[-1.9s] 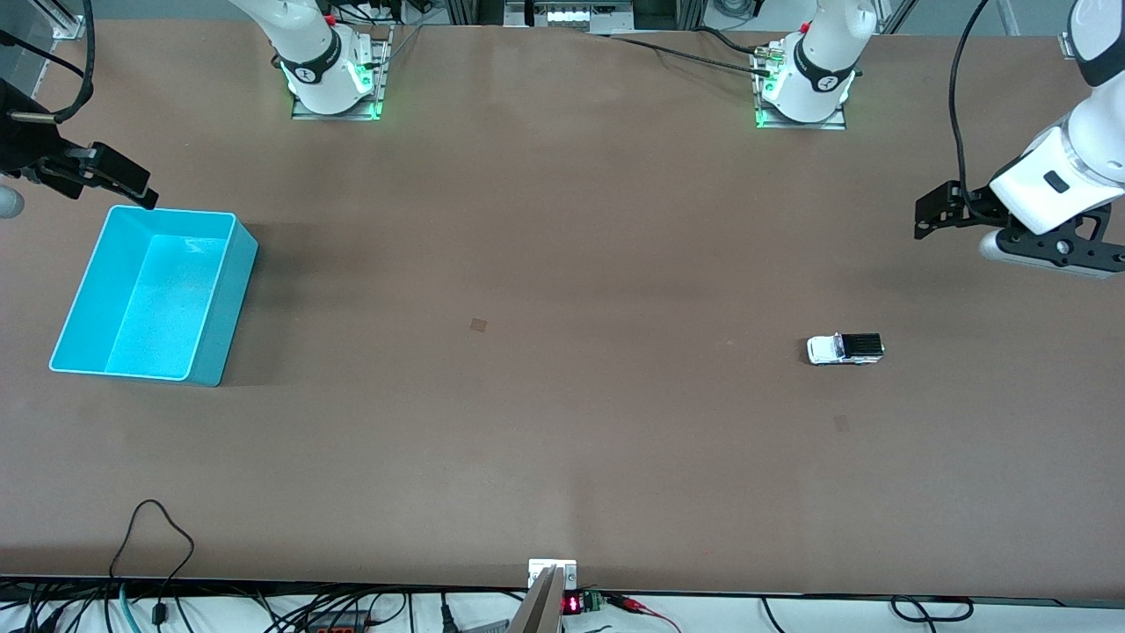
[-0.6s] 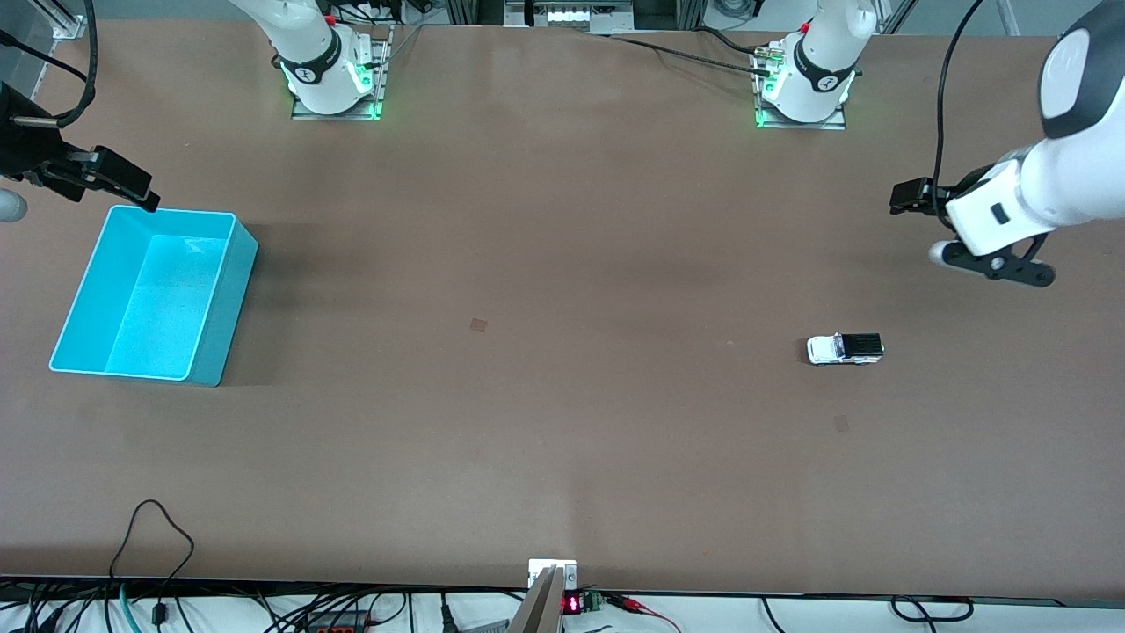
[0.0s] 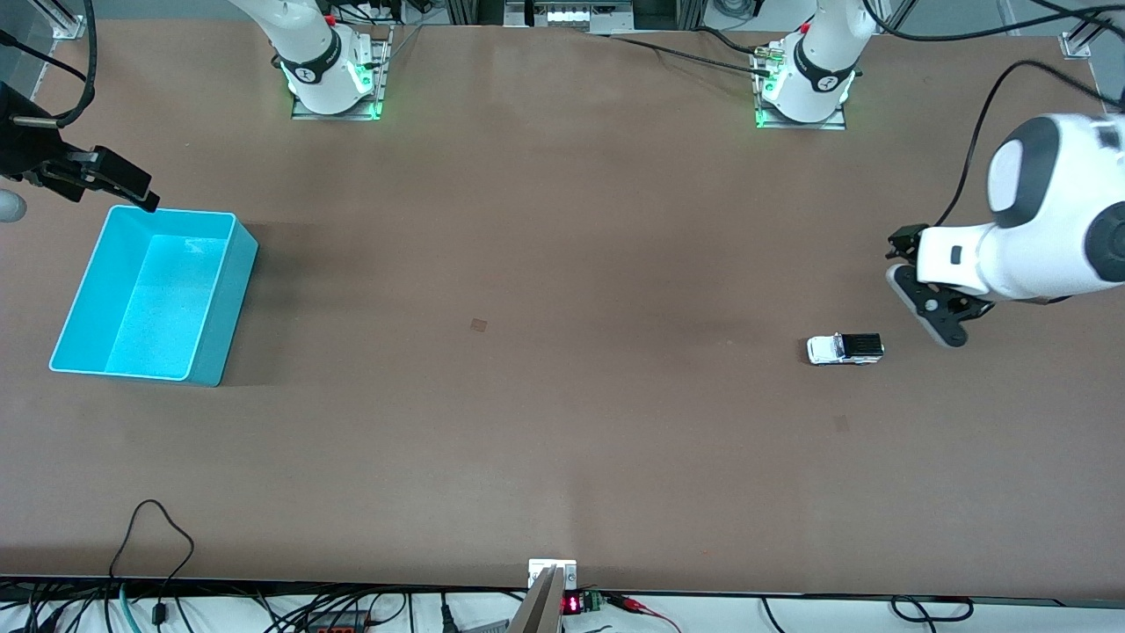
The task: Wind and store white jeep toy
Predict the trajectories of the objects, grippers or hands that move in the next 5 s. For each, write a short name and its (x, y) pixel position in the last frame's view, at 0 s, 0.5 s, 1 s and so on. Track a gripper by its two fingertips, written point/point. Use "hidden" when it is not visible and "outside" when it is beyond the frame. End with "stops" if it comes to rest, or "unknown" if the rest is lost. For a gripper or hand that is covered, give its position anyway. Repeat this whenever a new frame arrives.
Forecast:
white toy jeep: (846, 350) (846, 350) (846, 350) (847, 348) (849, 347) (891, 346) (947, 346) (971, 348) (970, 346) (940, 343) (850, 345)
robot's left gripper: (893, 255)/(929, 299) (884, 300)/(901, 348) (859, 321)/(869, 366) (852, 328)/(858, 359) (853, 333)/(857, 356) (894, 333)/(898, 356) (965, 334)/(970, 357) (985, 335)/(990, 358) (978, 330)/(982, 357) (969, 311)/(970, 356) (967, 284)/(972, 335)

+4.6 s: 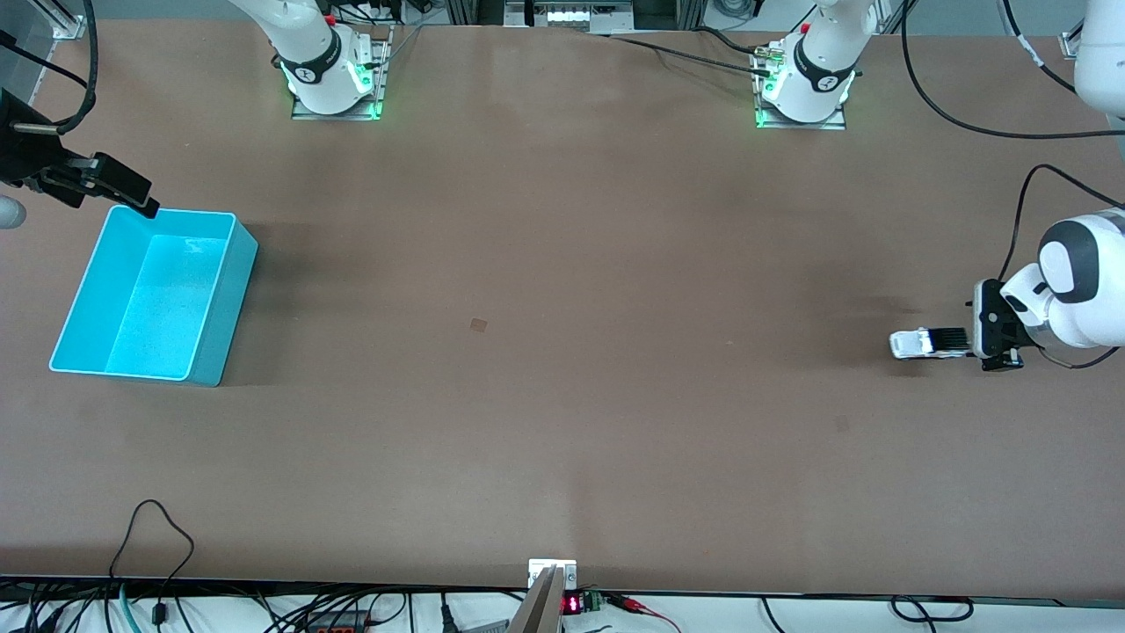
white toy jeep: (928, 343) (819, 346) (710, 350) (554, 353) (398, 357) (289, 359) (255, 360) stops
robot's left gripper: (970, 306)/(971, 352) (962, 276)/(971, 328) (926, 244)/(959, 290) (910, 233)/(964, 264) (893, 229)/(960, 235) (910, 262)/(978, 266) (912, 257)/(980, 260) (915, 254)/(983, 258) (915, 243)/(984, 247) stops
robot's right gripper: (83, 203)/(151, 213) (84, 204)/(151, 214) (84, 204)/(152, 214) (83, 204)/(151, 214) (83, 205)/(151, 214) (83, 205)/(151, 214) (83, 205)/(151, 214) (87, 206)/(155, 216) (110, 228)/(179, 224) (157, 285)/(210, 252) (197, 351)/(224, 303)

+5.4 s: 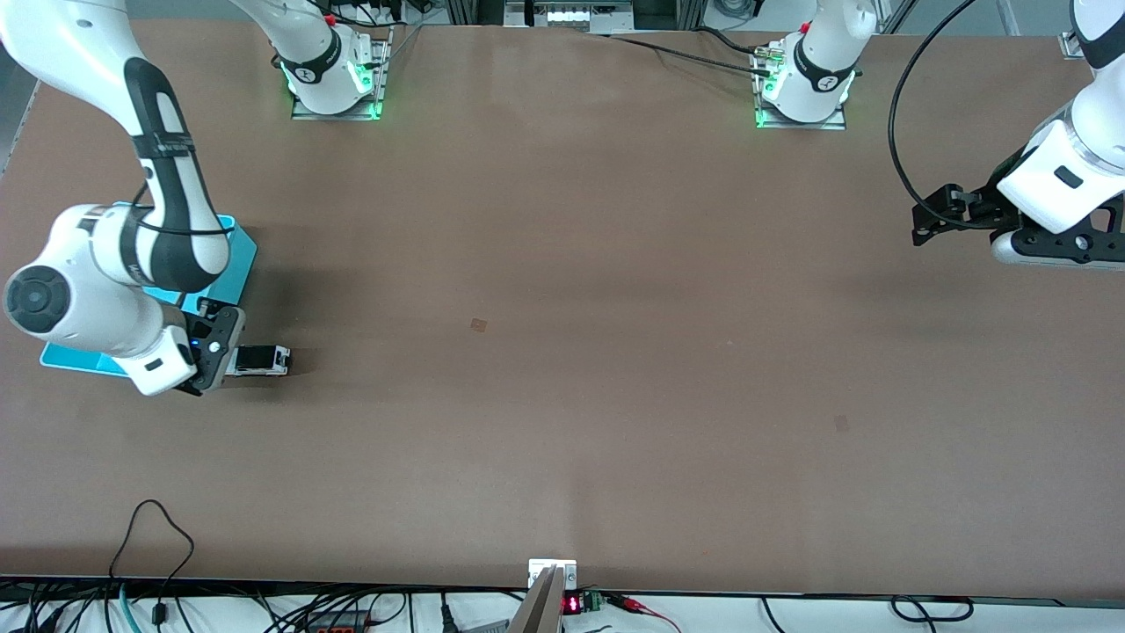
white toy jeep: (255, 360) (255, 360) (255, 360) (254, 362) (240, 380) (206, 375) (168, 344) (151, 310) (162, 292) (180, 287) (186, 288)
robot's left gripper: (918, 239)/(988, 243) (918, 238)/(988, 243) (906, 236)/(977, 242) (906, 236)/(977, 242) (907, 235)/(978, 241) (907, 234)/(978, 240) (903, 233)/(974, 239) (900, 230)/(971, 236) stops
robot's right gripper: (217, 380)/(237, 331) (236, 381)/(253, 336) (237, 382)/(254, 339) (246, 374)/(256, 351) (238, 399)/(249, 374) (198, 391)/(215, 365) (147, 344)/(175, 329) (136, 309)/(167, 307) (142, 297)/(170, 299) (165, 286)/(190, 289) (140, 290)/(189, 295)

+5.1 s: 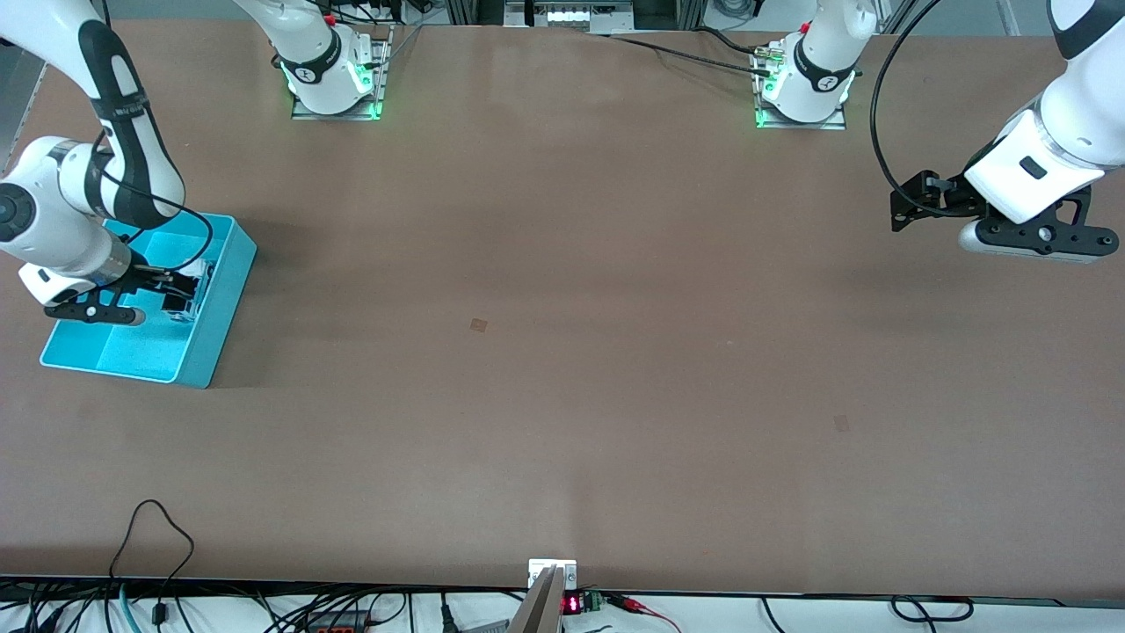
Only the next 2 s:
robot's right gripper: (136, 292)/(186, 297) (111, 298)/(171, 299) (102, 270)/(166, 269) (96, 245)/(166, 241) (72, 217)/(147, 214)

